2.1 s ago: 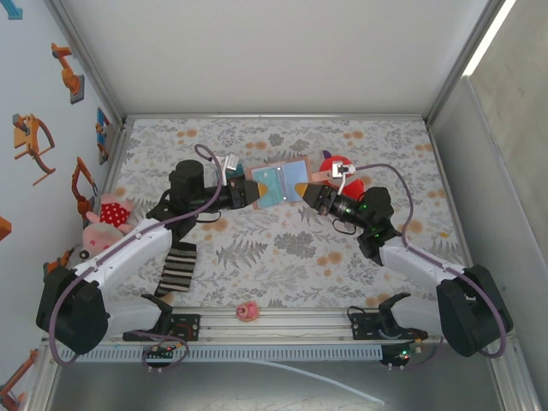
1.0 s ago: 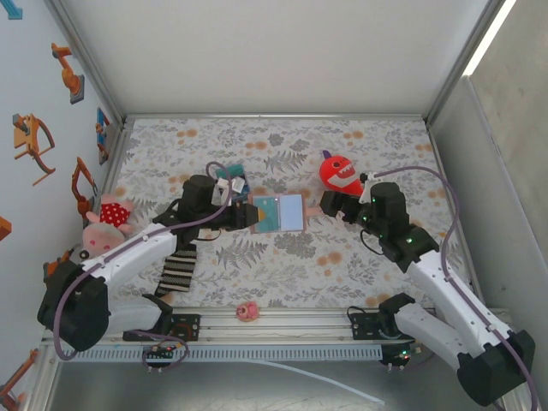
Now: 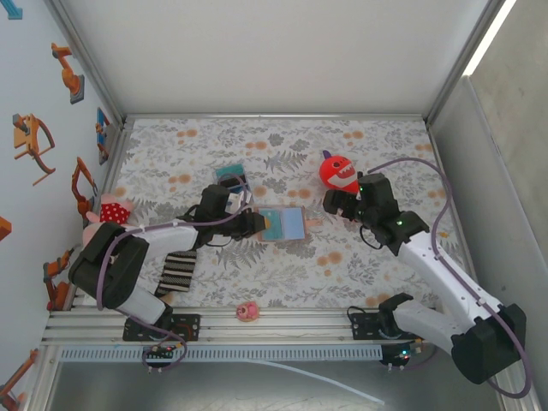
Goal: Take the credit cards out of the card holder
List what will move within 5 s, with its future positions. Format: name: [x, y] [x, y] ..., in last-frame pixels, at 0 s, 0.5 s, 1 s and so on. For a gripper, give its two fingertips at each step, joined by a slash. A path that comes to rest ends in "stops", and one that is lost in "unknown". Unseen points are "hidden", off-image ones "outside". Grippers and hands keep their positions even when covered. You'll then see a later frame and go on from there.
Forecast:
pink card holder: [282, 223] [283, 231] stops
robot's left gripper: [268, 226]/[269, 225] [270, 234]/[271, 233] [264, 230]/[274, 226] [252, 231]/[265, 230] [257, 231]/[265, 230] [264, 231]/[268, 231] stops
robot's right gripper: [331, 197]/[359, 204] [321, 199]/[345, 204] [312, 207]/[329, 213] [306, 211]/[320, 216] [292, 225]/[302, 228] [283, 226]/[290, 229] [280, 229]/[283, 231] stops

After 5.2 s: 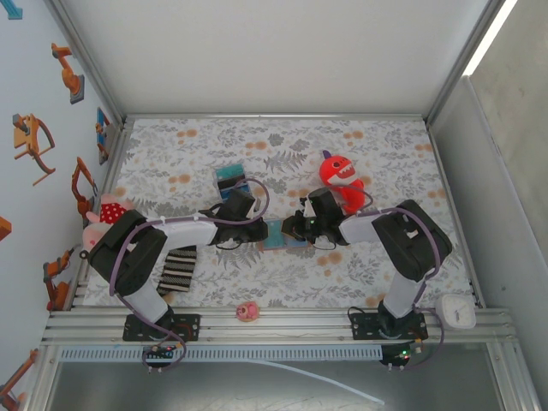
teal VIP credit card: [274, 234] [276, 234] [282, 234] [285, 234] [284, 234] [283, 233] [285, 231] [288, 227] [292, 219] [291, 209] [284, 211]
robot's left gripper: [264, 232]/[267, 232] [264, 231]/[267, 231] [266, 231]/[267, 231] [256, 227]/[270, 228] [259, 229]/[274, 233] [260, 230]/[272, 233] [262, 230]/[273, 233] [262, 230]/[273, 233] [257, 225]/[273, 229] [243, 194]/[265, 200] [256, 194]/[269, 208]
robot's right gripper: [280, 230]/[282, 231] [283, 230]/[283, 230] [292, 231]/[292, 231] [294, 233]/[294, 233] [293, 231]/[293, 231] [286, 226]/[289, 228] [282, 225]/[286, 228] [288, 225]/[288, 225] [298, 218]/[298, 218] [293, 203]/[293, 203] [286, 205]/[286, 205]

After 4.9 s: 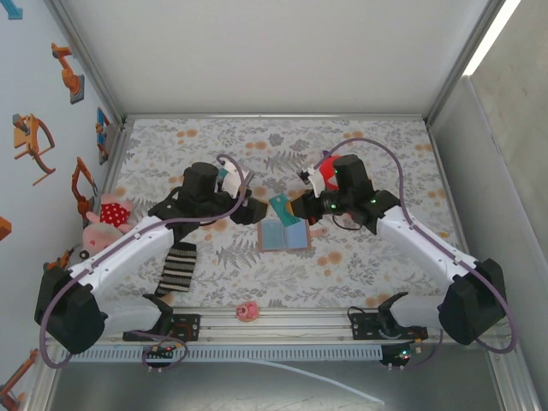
teal VIP credit card: [284, 210] [282, 216] [270, 208] [259, 201] [258, 188] [262, 190] [267, 195] [271, 206] [271, 207] [257, 191] [243, 179]
robot's left gripper: [252, 191]/[268, 204] [269, 203]/[275, 215] [277, 214]/[277, 215] [252, 199]/[252, 200] [251, 185]/[251, 185] [254, 184]/[256, 185] [238, 172]/[252, 186] [259, 186]/[267, 199] [268, 202]/[269, 205] [259, 193]/[259, 193] [231, 172]/[231, 172]
robot's right gripper: [287, 205]/[287, 205] [283, 211]/[283, 211] [282, 215]/[284, 211] [287, 203]/[294, 198] [272, 189]/[276, 186] [268, 186]/[268, 186] [272, 194]/[272, 194] [275, 206]/[275, 206] [275, 206]/[275, 206] [281, 204]/[287, 197] [292, 195]/[305, 187]

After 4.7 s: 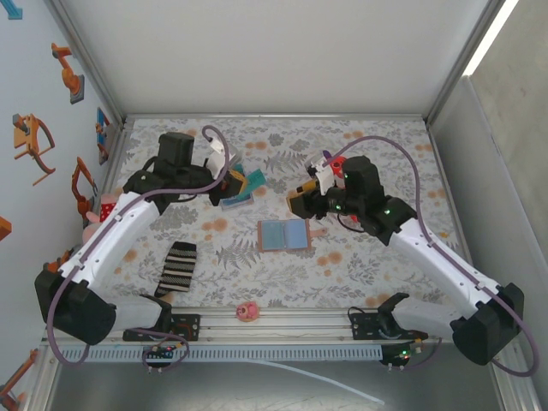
teal VIP credit card: [250, 183] [239, 176] [228, 168] [228, 167] [229, 168] [229, 169] [232, 169] [236, 169] stops
robot's left gripper: [246, 182]/[246, 182] [221, 163]/[221, 163] [221, 164]/[221, 164] [227, 163]/[227, 163] [228, 164]/[228, 164] [227, 167]/[227, 167] [232, 168]/[232, 168] [239, 169]/[239, 169] [238, 159]/[240, 165] [226, 149]/[233, 161] [204, 165]/[229, 183]
robot's right gripper: [288, 199]/[298, 190] [293, 192]/[308, 184] [298, 186]/[314, 180] [301, 183]/[317, 179] [303, 181]/[319, 177] [303, 180]/[319, 176] [303, 179]/[319, 176] [303, 180]/[320, 177] [306, 182]/[322, 179] [306, 188]/[320, 186] [295, 211]/[310, 208]

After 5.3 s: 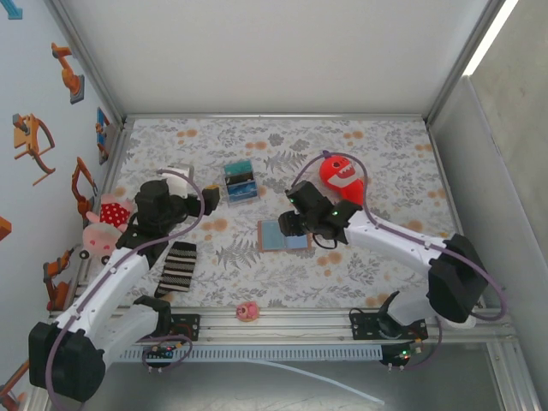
robot's left gripper: [183, 179]/[213, 185] [160, 194]/[190, 185] [157, 197]/[185, 185] [156, 198]/[184, 186] [156, 196]/[185, 185] [157, 195]/[184, 183] [173, 191]/[201, 183] [204, 199]/[234, 201] [230, 214]/[257, 223] [239, 221]/[265, 230] [239, 221]/[266, 231]
robot's right gripper: [284, 222]/[298, 219] [268, 241]/[283, 235] [262, 240]/[279, 234] [263, 242]/[279, 236] [267, 240]/[276, 236] [274, 236]/[280, 234] [286, 233]/[293, 230] [305, 233]/[313, 232] [311, 219]/[318, 220] [290, 225]/[293, 226] [280, 232]/[284, 233]

